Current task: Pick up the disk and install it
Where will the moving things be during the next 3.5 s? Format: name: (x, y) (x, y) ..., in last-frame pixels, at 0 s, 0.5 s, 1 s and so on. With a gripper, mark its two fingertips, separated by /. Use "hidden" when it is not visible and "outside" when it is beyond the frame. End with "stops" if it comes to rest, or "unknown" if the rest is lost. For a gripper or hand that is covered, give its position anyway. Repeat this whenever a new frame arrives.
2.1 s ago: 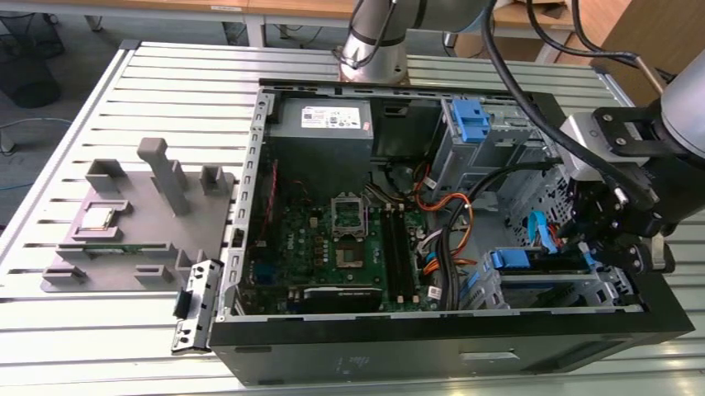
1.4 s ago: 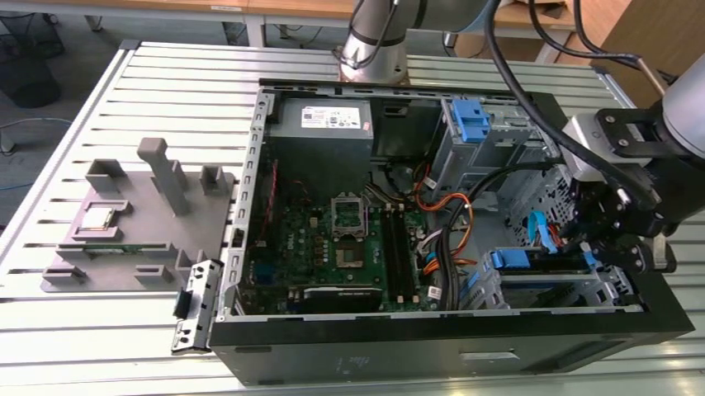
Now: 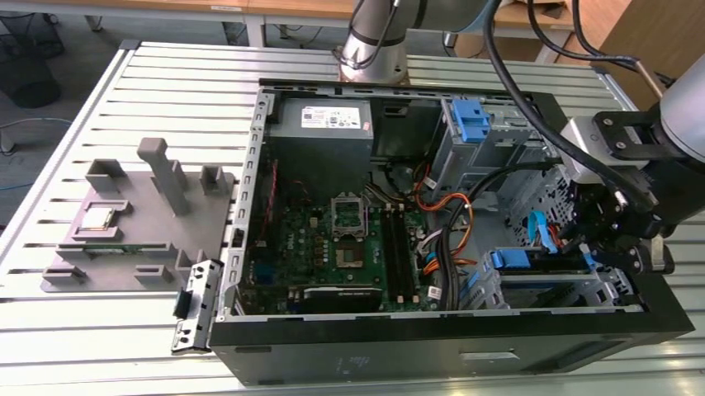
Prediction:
black robot gripper: (559, 238)/(565, 254) (560, 235)/(567, 252) (563, 230)/(571, 246) (567, 224)/(575, 240) (565, 224)/(572, 240) stops

